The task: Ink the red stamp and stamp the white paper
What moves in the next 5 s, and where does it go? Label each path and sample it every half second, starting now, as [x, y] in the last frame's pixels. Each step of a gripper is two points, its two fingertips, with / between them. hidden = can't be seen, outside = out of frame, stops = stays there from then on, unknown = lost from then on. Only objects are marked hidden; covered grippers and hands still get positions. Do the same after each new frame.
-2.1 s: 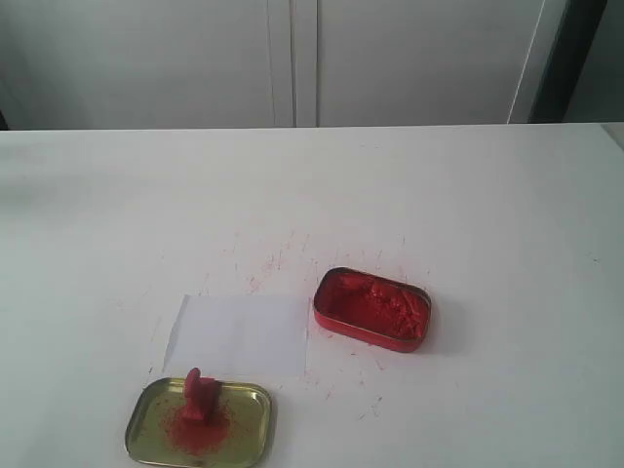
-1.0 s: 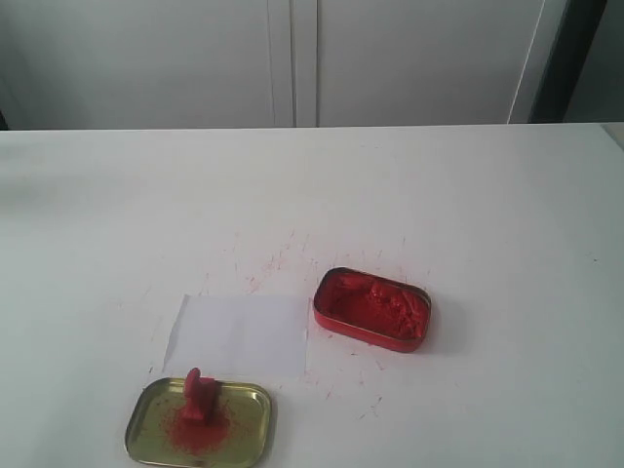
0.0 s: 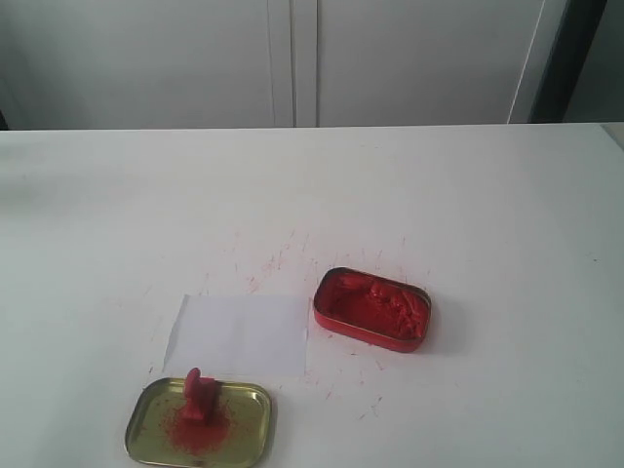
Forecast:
robot's left gripper: outside outside outside outside outside outside outside outside [55, 391]/[60, 391] [130, 360]/[134, 361] [193, 357]/[197, 358]

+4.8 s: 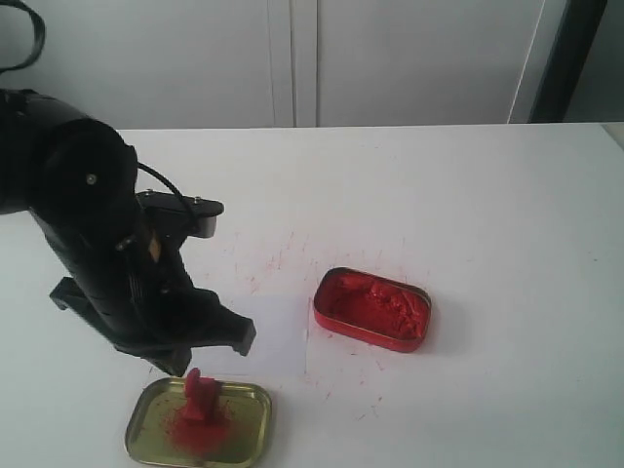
red stamp: [200, 396] [200, 396] [200, 396] [198, 396] [196, 396] [196, 395] [198, 382] [193, 368] [214, 308] [275, 279] [309, 279]
robot's left gripper: [180, 356]/[185, 356] [185, 363]/[205, 366] [175, 365]/[219, 370] [180, 379]/[223, 386] [188, 382]/[219, 387] [196, 383]/[214, 386] [199, 369]/[217, 371] [197, 352]/[215, 356] [208, 295]/[225, 303] [280, 258]/[295, 265] [315, 252]/[329, 259]

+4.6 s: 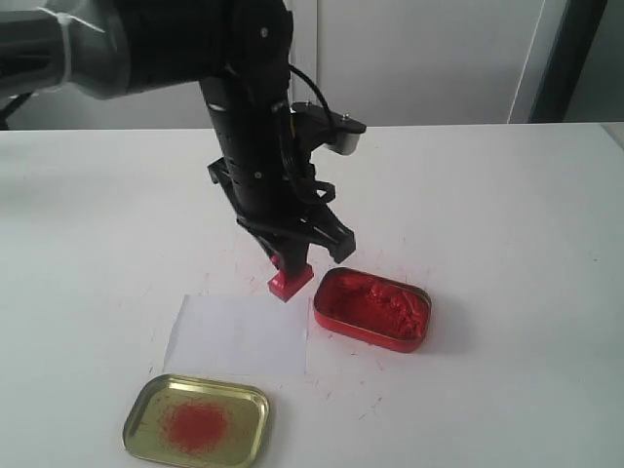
red stamp: [289, 275] [314, 280] [339, 285] [359, 291] [359, 295] [359, 297] [358, 298] [357, 299] [358, 295] [362, 288] [361, 277]
robot's left gripper: [289, 258]/[304, 265] [319, 253]/[334, 260] [347, 255]/[362, 262] [365, 281]/[379, 289] [367, 288]/[379, 296] [367, 294]/[380, 302] [366, 296]/[379, 305] [367, 294]/[380, 302] [364, 274]/[377, 283] [372, 274]/[385, 283] [369, 280]/[382, 289]

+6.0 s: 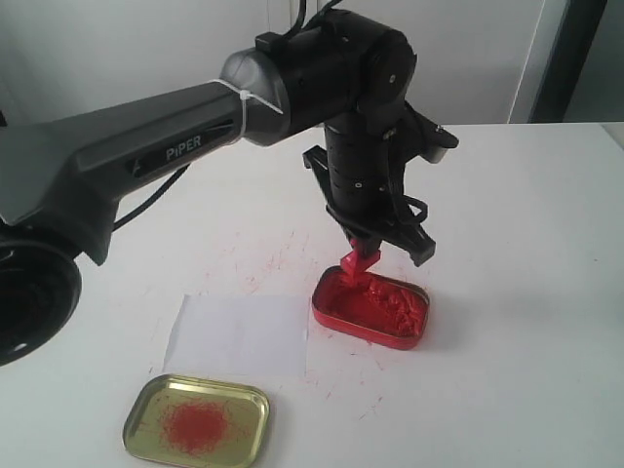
red stamp: [359, 255] [311, 271] [264, 286] [233, 300] [227, 310] [223, 316] [222, 315] [224, 315] [224, 319] [223, 324] [224, 317]
robot's left gripper: [367, 240]/[380, 249] [348, 206]/[361, 213] [293, 227]/[306, 236] [224, 295]/[237, 306] [226, 288]/[239, 294] [228, 301]/[241, 308] [228, 301]/[240, 308] [230, 296]/[242, 303] [229, 312]/[242, 320] [228, 315]/[241, 323] [230, 309]/[242, 317]

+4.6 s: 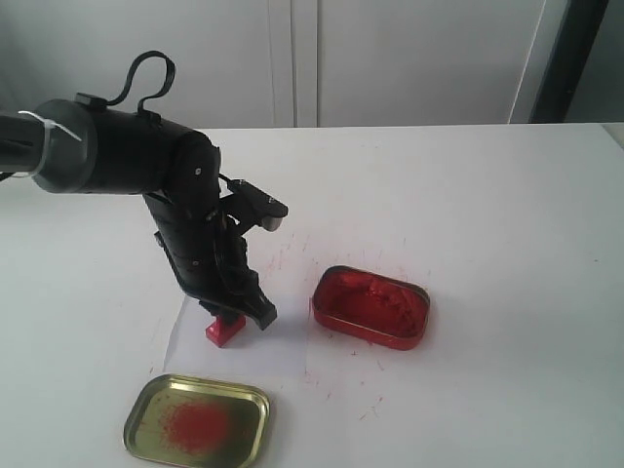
red stamp: [223, 325] [224, 316] [225, 307] [229, 297] [241, 288] [254, 279] [268, 262] [284, 239] [247, 237] [237, 251] [233, 261]
robot's left gripper: [228, 315]/[240, 323] [229, 309]/[242, 316] [229, 296]/[241, 303] [233, 277]/[245, 284] [235, 257]/[249, 264] [256, 260]/[269, 267] [259, 232]/[271, 235] [287, 241]/[296, 238] [247, 236]/[254, 231] [234, 253]/[241, 246] [230, 264]/[237, 257]

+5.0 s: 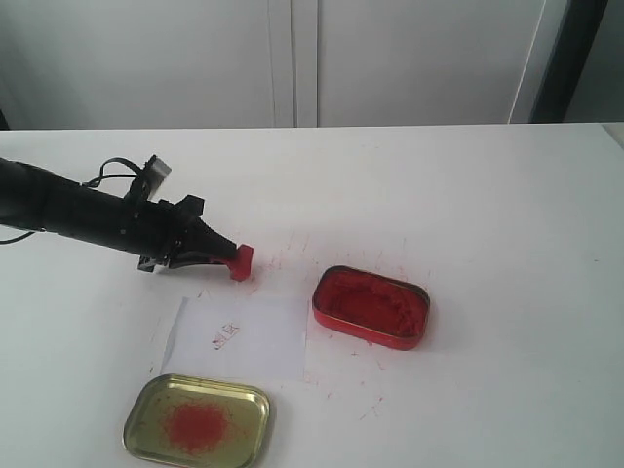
red stamp: [233, 261] [227, 267] stops
robot's left gripper: [230, 264]/[237, 257] [217, 267]/[236, 247] [194, 243]/[214, 224] [196, 242]/[198, 240] [183, 244]/[186, 243] [153, 235]/[156, 234] [96, 242]/[100, 242] [41, 264]/[45, 264] [1, 309]/[5, 309] outside outside

